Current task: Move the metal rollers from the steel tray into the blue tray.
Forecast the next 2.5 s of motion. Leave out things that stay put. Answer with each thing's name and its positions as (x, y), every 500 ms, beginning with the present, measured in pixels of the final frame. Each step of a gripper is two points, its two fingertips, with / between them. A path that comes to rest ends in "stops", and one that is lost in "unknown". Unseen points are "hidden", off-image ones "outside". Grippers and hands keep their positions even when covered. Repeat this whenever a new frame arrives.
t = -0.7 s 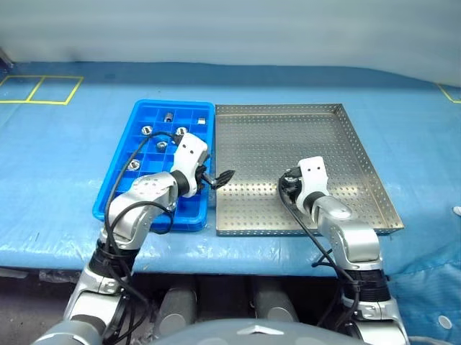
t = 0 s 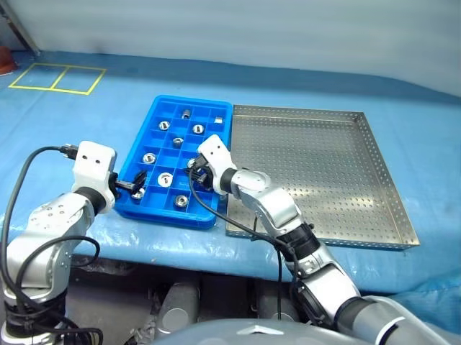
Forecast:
left gripper: (146, 171)/(143, 172) (160, 175)/(156, 176) (180, 173)/(177, 174) (201, 161)/(197, 162) (213, 157)/(209, 157) (225, 152)/(222, 152)
right gripper: (203, 185)/(212, 185) (203, 175)/(216, 178) (210, 153)/(227, 167) (276, 168)/(281, 177) (289, 168)/(293, 177) (302, 167)/(306, 177)

